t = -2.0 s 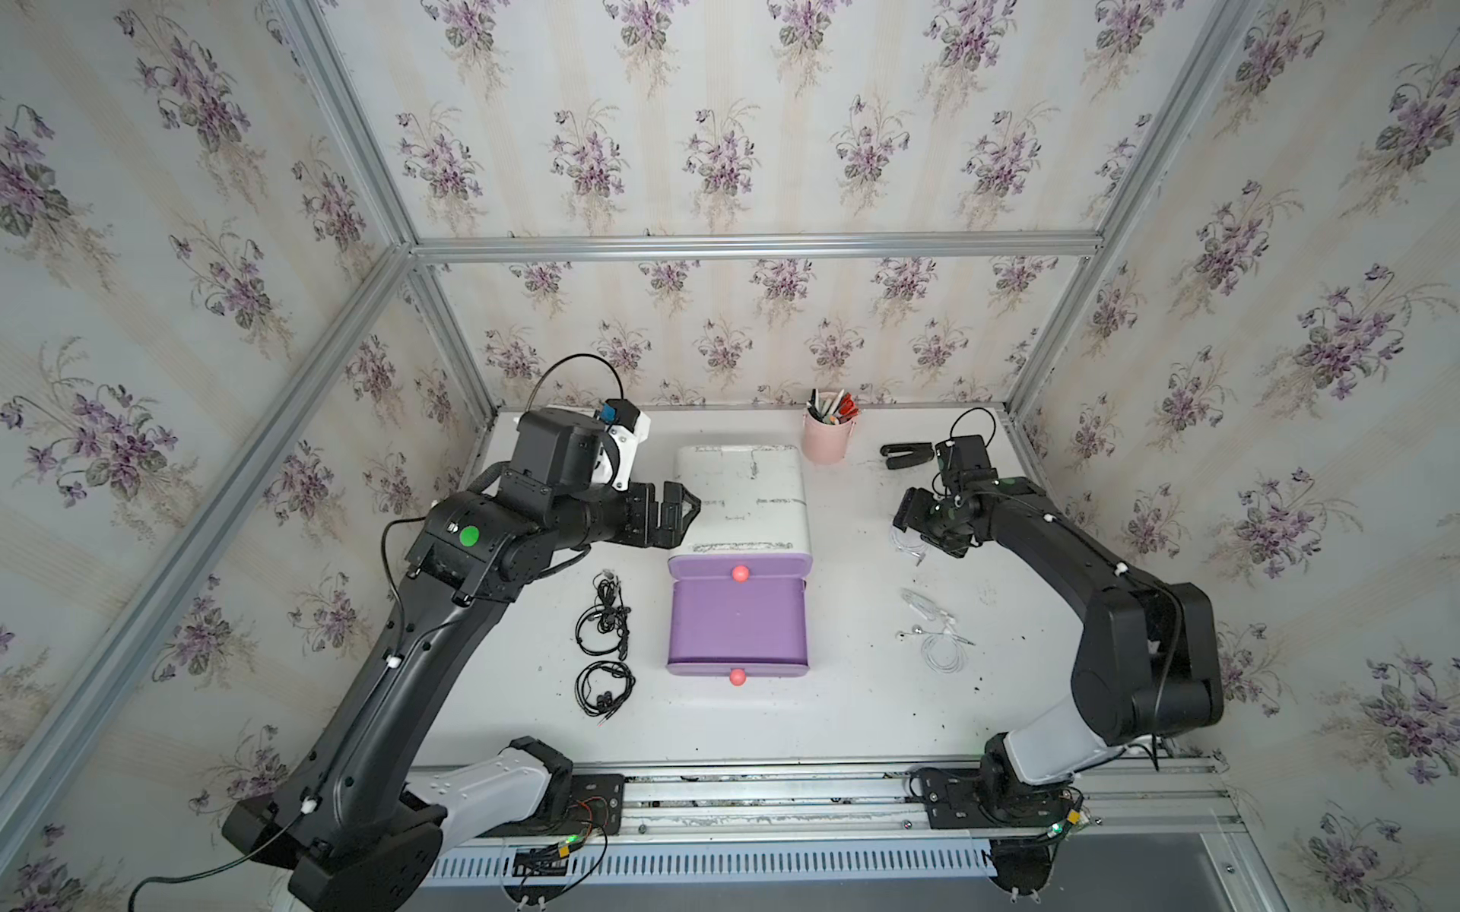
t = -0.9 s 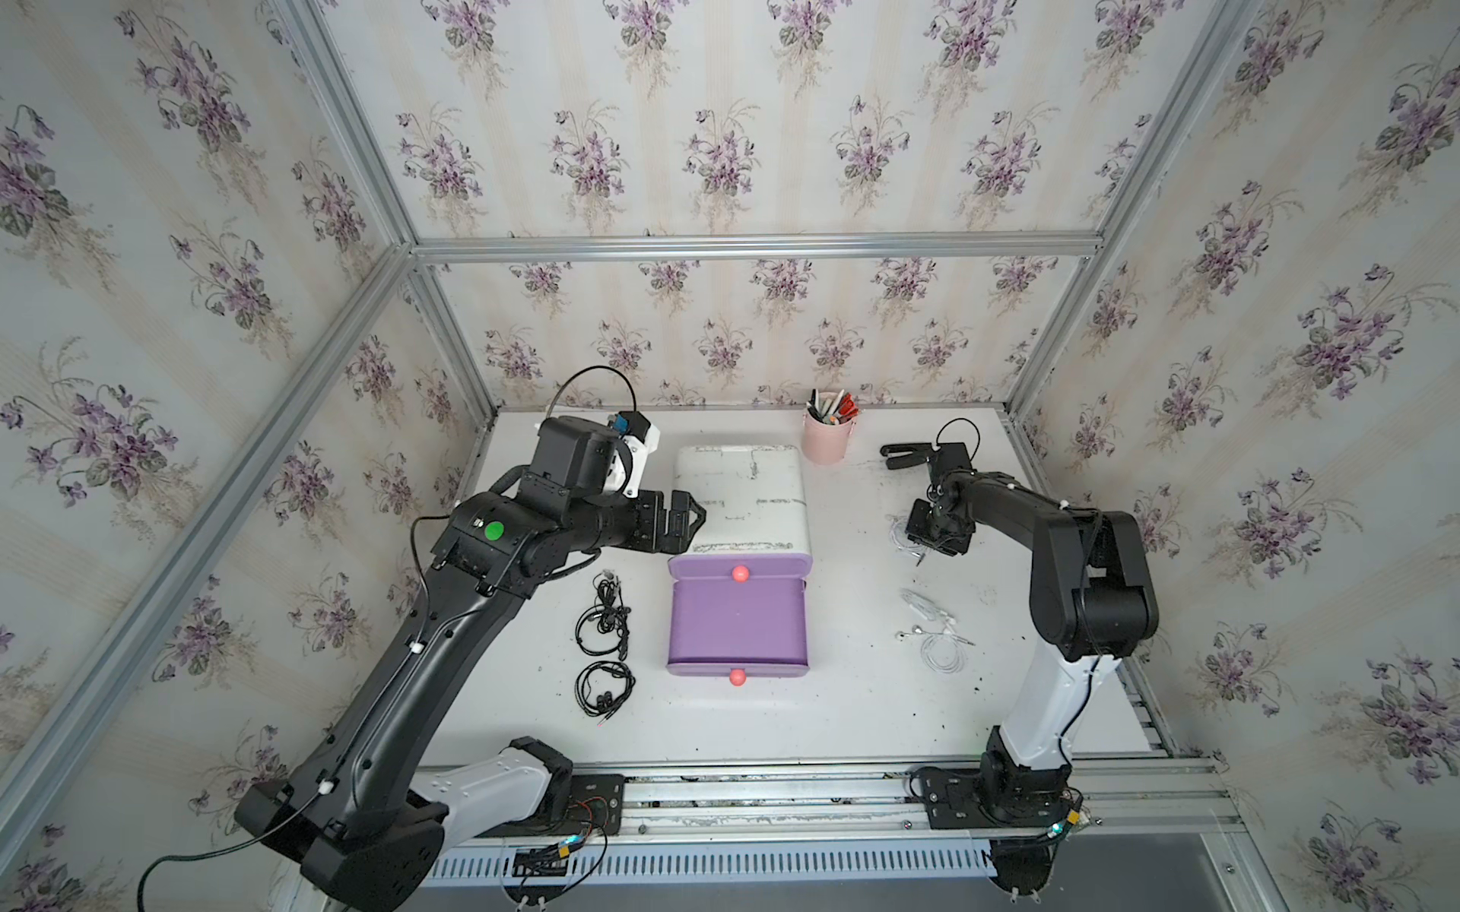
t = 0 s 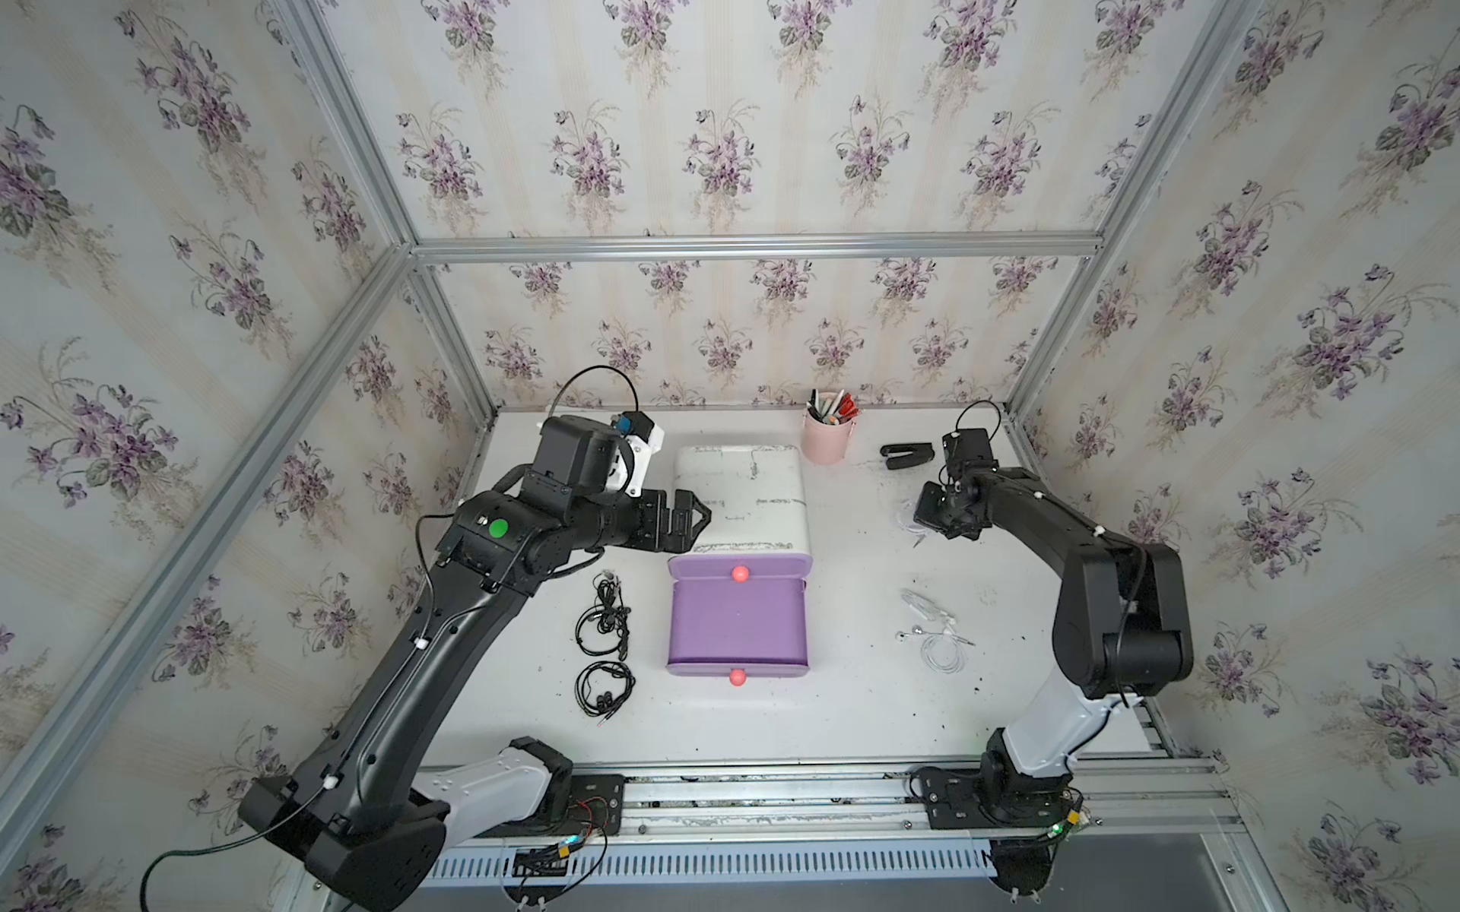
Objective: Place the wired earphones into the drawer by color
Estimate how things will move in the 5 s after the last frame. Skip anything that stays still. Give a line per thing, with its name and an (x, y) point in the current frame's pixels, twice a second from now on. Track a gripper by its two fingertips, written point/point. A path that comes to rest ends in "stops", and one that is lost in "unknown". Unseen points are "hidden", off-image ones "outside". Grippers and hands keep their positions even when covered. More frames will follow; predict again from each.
white coiled earphones: (924, 522) (888, 494) (850, 486) (818, 497) (805, 508) (791, 516) (743, 584) (714, 639) (719, 631) (723, 612) (716, 618)
robot's left gripper: (649, 509)/(708, 515) (752, 518)/(796, 514) (779, 525)/(827, 515) (797, 533)/(832, 523) (799, 518)/(810, 515) (793, 512)/(796, 512) (734, 581)/(736, 580) (705, 651)/(707, 650) (719, 631)/(721, 630) (719, 609)/(721, 608) (719, 614)/(721, 612)
robot's right gripper: (931, 519)/(933, 520) (923, 485)/(925, 486) (863, 497)/(865, 498) (825, 510)/(827, 511) (820, 516)/(821, 517) (809, 514)/(824, 518) (814, 479)/(845, 489) (858, 485)/(891, 499) (892, 522)/(927, 540) (909, 568)/(947, 587) (906, 577)/(944, 595)

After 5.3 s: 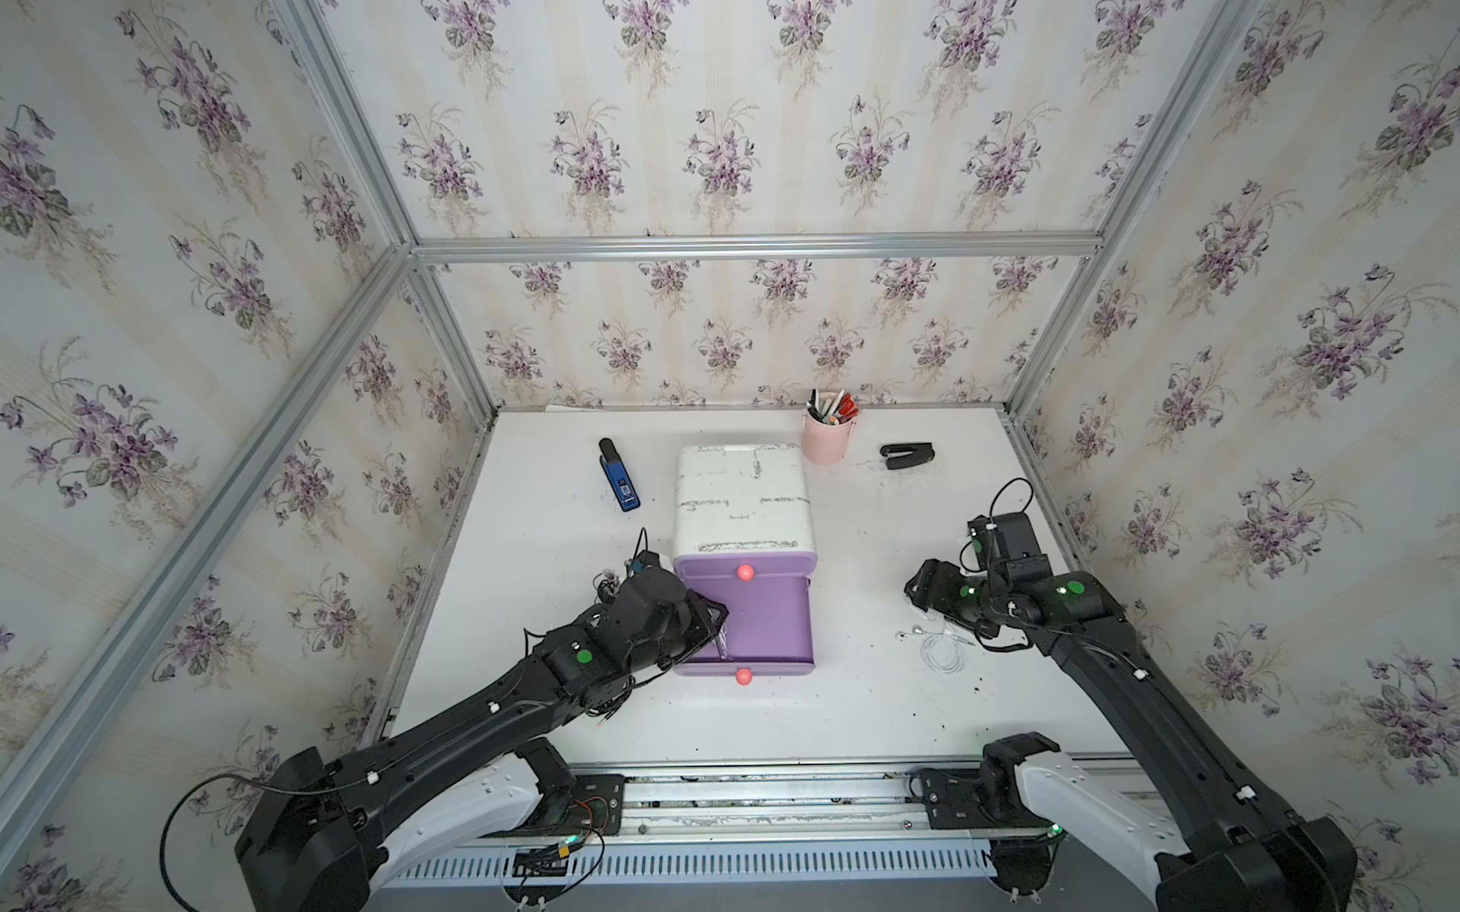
white coiled earphones: (926, 606) (926, 606) (926, 606) (926, 606) (926, 606) (926, 606) (931, 606) (928, 586) (915, 536) (860, 517) (851, 533)
robot's left gripper: (714, 620)/(727, 610) (713, 613)/(745, 589) (704, 622)/(739, 598) (704, 598)/(742, 579) (698, 602)/(739, 586) (695, 604)/(737, 588) (693, 605)/(736, 588) (692, 605)/(735, 588) (705, 583)/(749, 570) (751, 517)/(784, 515) (810, 492)/(828, 499)
robot's right gripper: (908, 588)/(947, 607) (907, 598)/(948, 614) (904, 597)/(943, 610) (909, 597)/(946, 606) (906, 606)/(939, 612) (906, 602)/(934, 606) (912, 597)/(925, 599) (918, 579)/(922, 579) (903, 518)/(907, 519) (872, 514)/(873, 514) (860, 534)/(860, 534)

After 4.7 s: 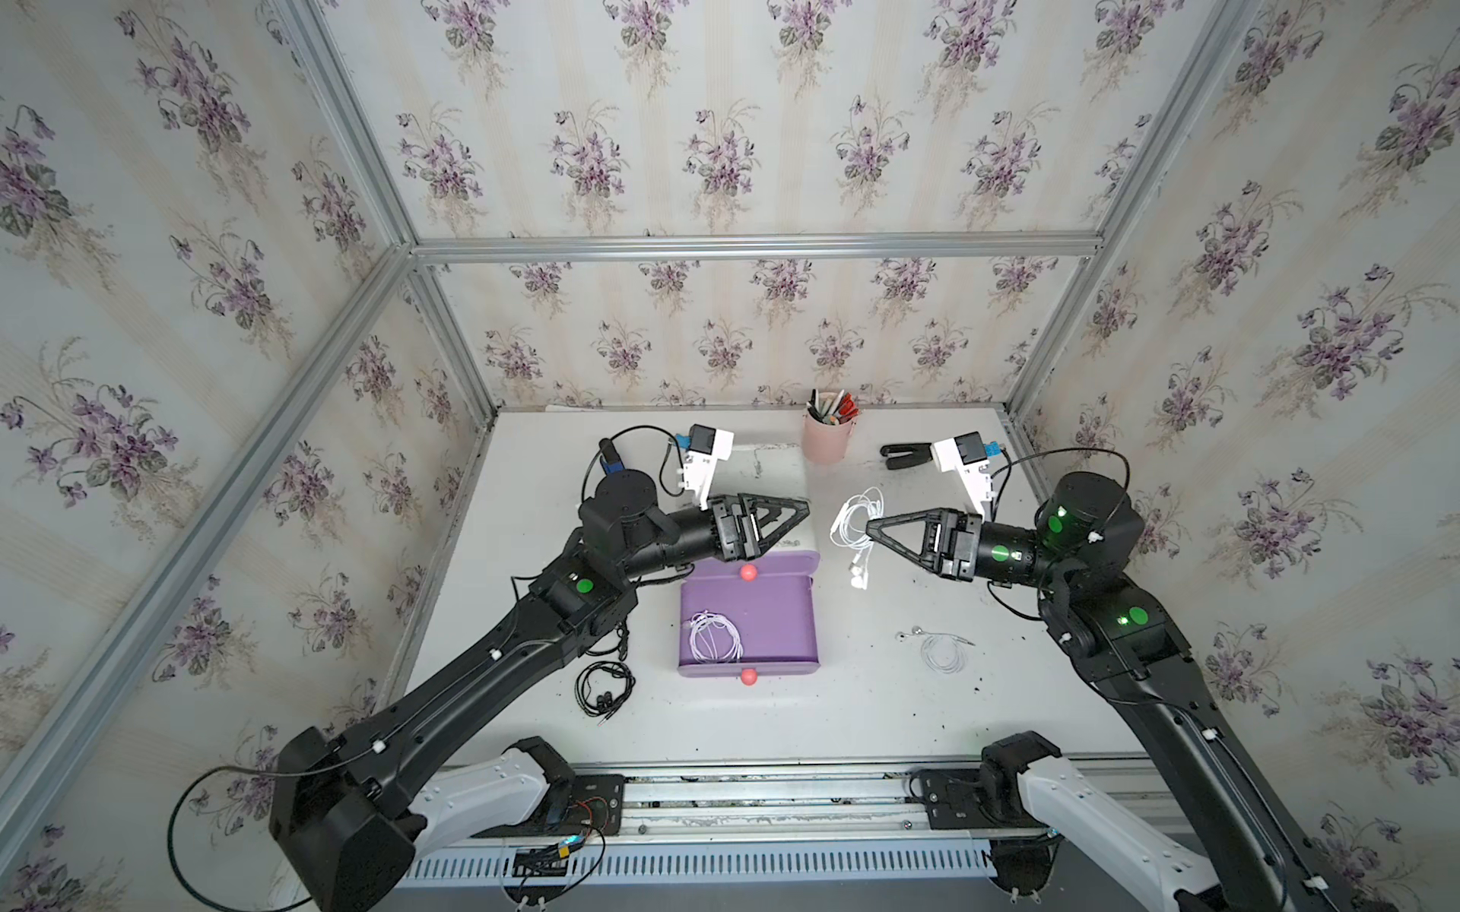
white coiled earphones: (855, 529) (849, 536) (850, 534) (849, 535) (845, 536) (839, 535) (839, 534) (835, 538) (823, 549) (775, 595) (736, 616)
robot's left gripper: (780, 506)/(805, 508) (821, 501)/(837, 511) (838, 518)/(853, 527) (838, 518)/(849, 522) (840, 521)/(847, 523) (837, 522)/(842, 523) (834, 523)/(838, 524) (831, 525)/(834, 525) (814, 536)/(818, 537) (758, 594)/(764, 595) (723, 608)/(730, 607)

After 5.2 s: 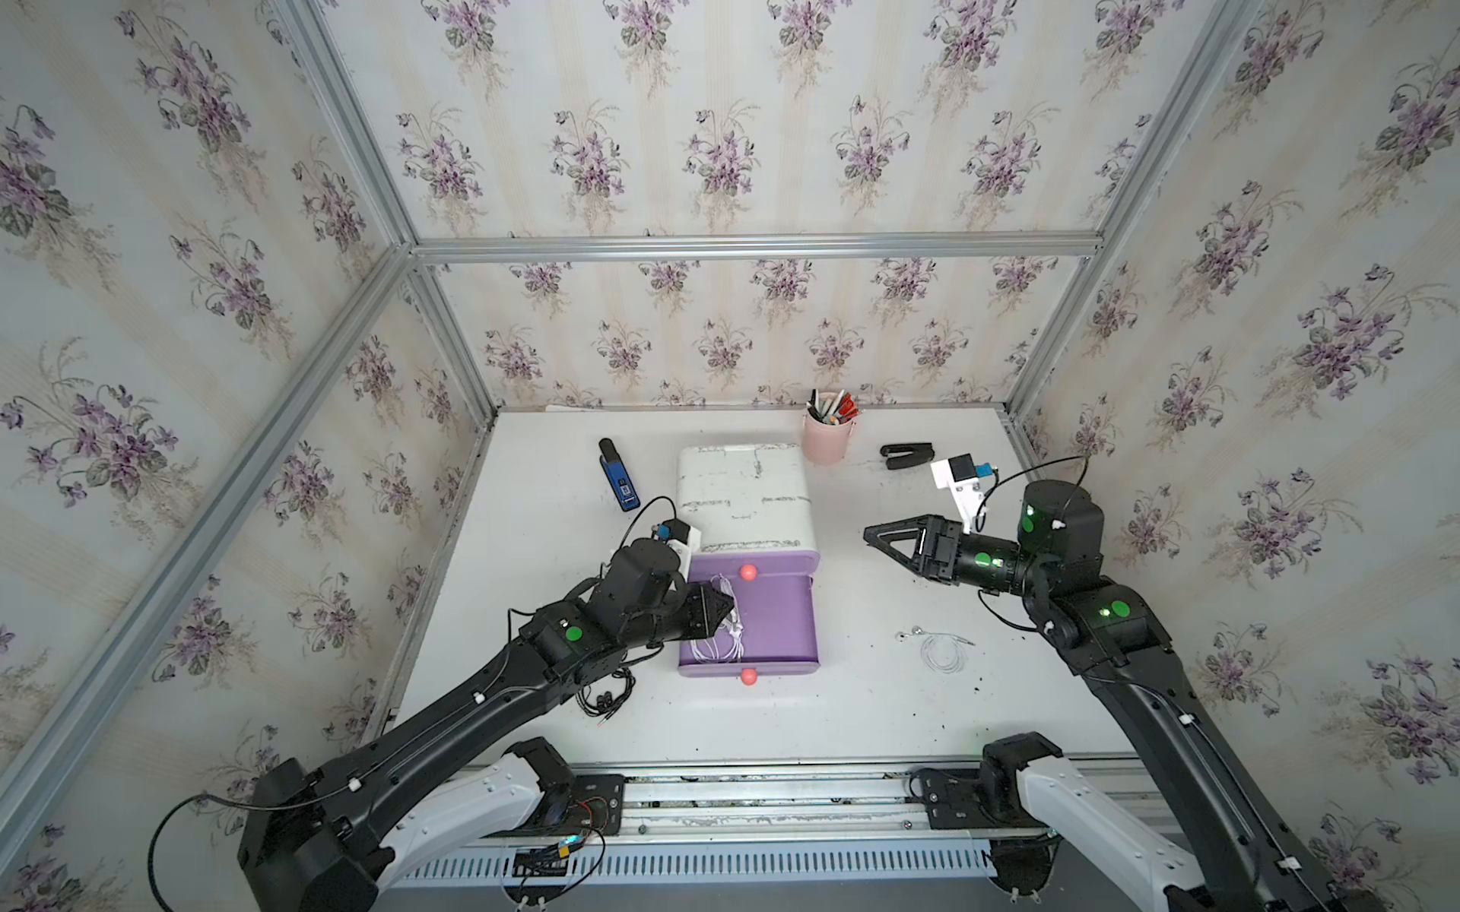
white coiled earphones: (942, 648) (942, 648) (942, 648) (942, 648) (942, 648) (942, 648) (942, 648) (931, 637) (931, 632) (898, 601) (833, 609)
robot's left gripper: (726, 604)/(733, 603) (723, 607)/(742, 605) (714, 611)/(750, 607) (714, 600)/(755, 603) (721, 597)/(759, 608) (725, 592)/(764, 606) (723, 592)/(763, 607) (717, 592)/(758, 606) (704, 592)/(747, 605) (667, 596)/(715, 604) (662, 593)/(712, 598)
robot's right gripper: (867, 533)/(879, 541) (868, 547)/(886, 557) (876, 559)/(899, 571) (932, 602)/(972, 626) (940, 657)/(972, 678) (946, 661)/(975, 679) (947, 653)/(970, 667) (948, 652)/(959, 659) (946, 645)/(948, 647) (932, 604)/(935, 606) (857, 609)/(859, 610)

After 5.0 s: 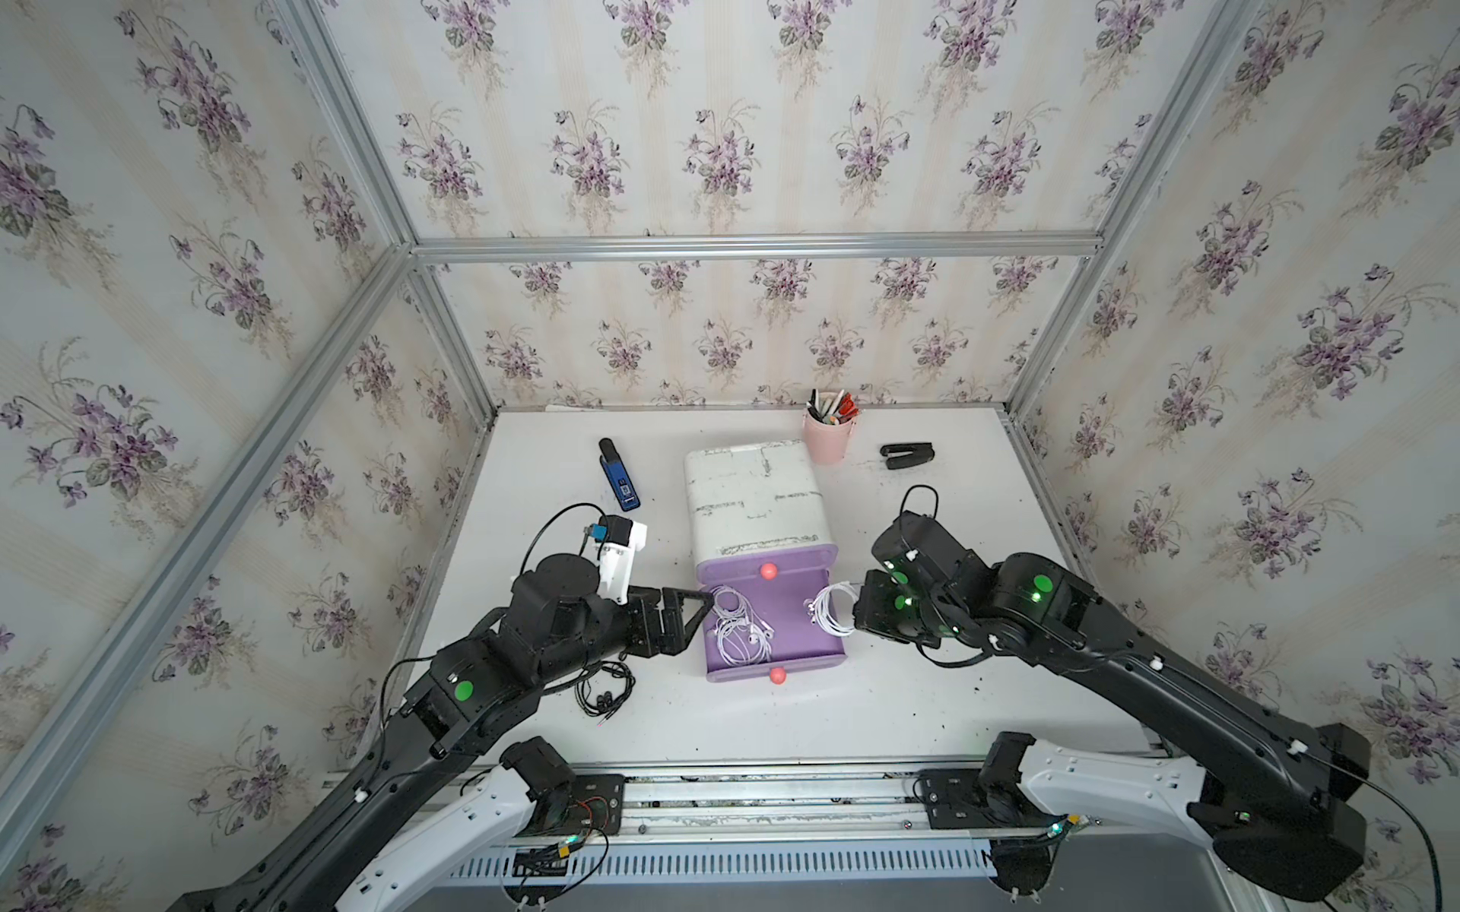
white coiled earphones: (833, 609) (789, 613) stops
robot's left gripper: (662, 593)/(712, 598) (661, 593)/(710, 598) (657, 597)/(707, 601) (656, 599)/(706, 604) (656, 599)/(706, 603) (658, 593)/(709, 597) (711, 459)/(732, 460) (772, 409)/(778, 409) (786, 430)/(791, 430) (777, 444)/(782, 445) (780, 440)/(784, 441)
robot's right gripper: (857, 609)/(859, 610) (809, 613)/(812, 613) (803, 618)/(806, 619) (803, 613)/(805, 613) (808, 628)/(818, 630) (810, 610)/(825, 615) (830, 694)/(831, 694) (795, 702)/(796, 702) (806, 688)/(808, 688) (795, 676)/(796, 676) (789, 665)/(790, 666)

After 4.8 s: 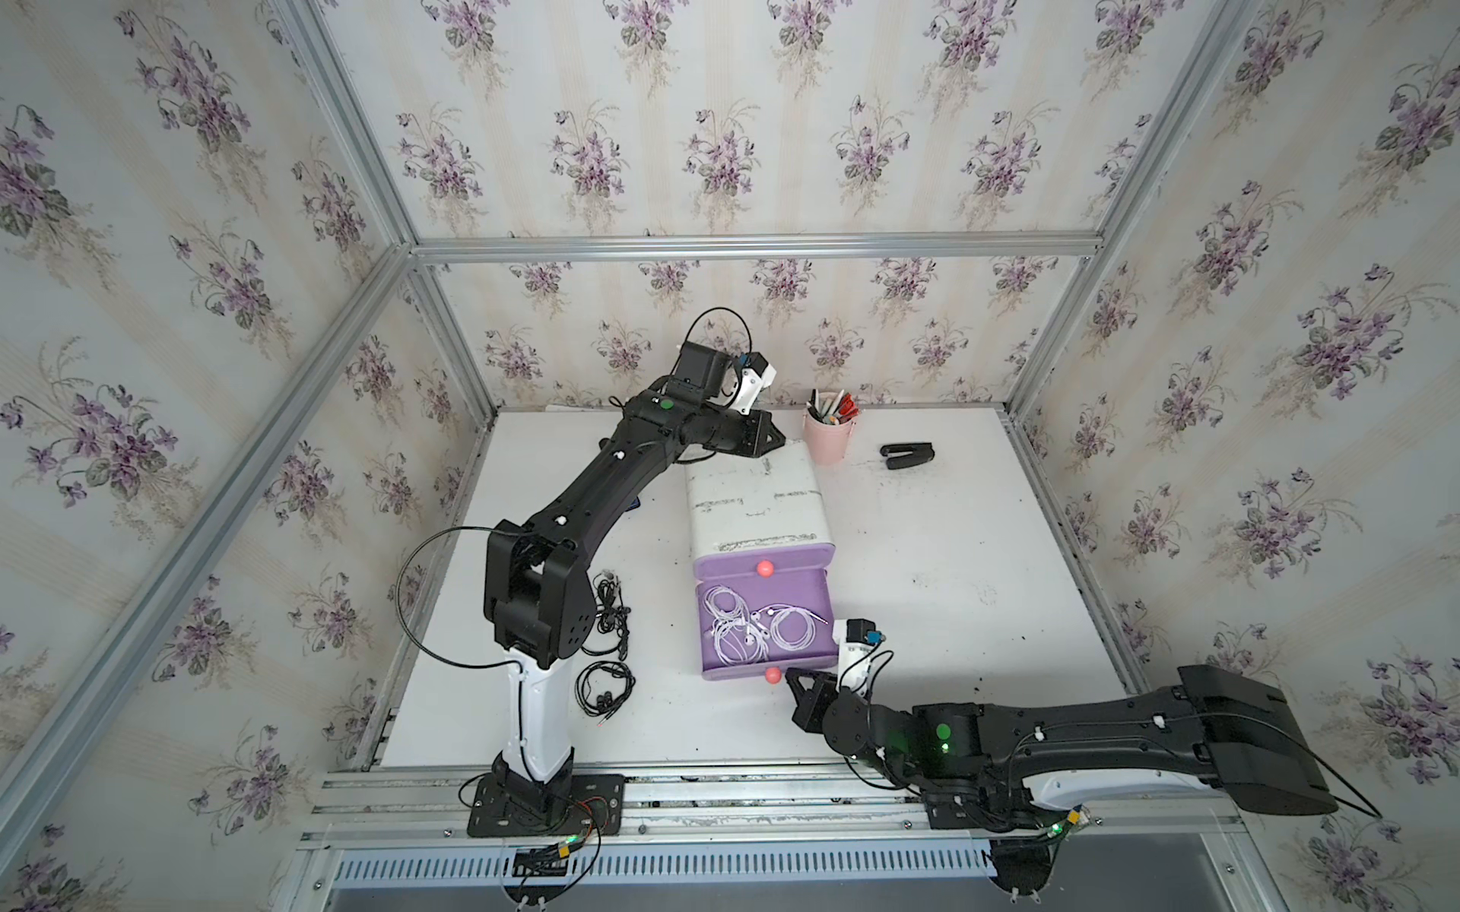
white coiled earphones: (737, 641) (737, 629) (735, 613) (734, 596) (732, 579) hidden hidden hidden hidden hidden hidden
white coiled earphones: (789, 627) (787, 618) (786, 603) (784, 587) (782, 572) hidden hidden hidden hidden hidden hidden
purple drawer with pink knob: (766, 622) (764, 613) (763, 596) (761, 578) (760, 561) (760, 556) (760, 552) (759, 550) (756, 544) stops
robot's left gripper: (778, 442)/(782, 443) (780, 441)/(784, 442) (780, 443)/(784, 444) (779, 443)/(783, 444) (779, 446)/(783, 448) (775, 443)/(788, 446) (768, 440)/(791, 444) (743, 436)/(775, 437) stops
robot's right gripper: (789, 672)/(790, 672) (787, 658)/(788, 658) (785, 620)/(786, 621) (777, 591)/(778, 591) (780, 597)/(781, 598) (779, 581)/(780, 582) (781, 583)/(782, 583) (790, 583)/(790, 583) (788, 578)/(788, 578) (774, 620)/(782, 631) (749, 609)/(755, 625)

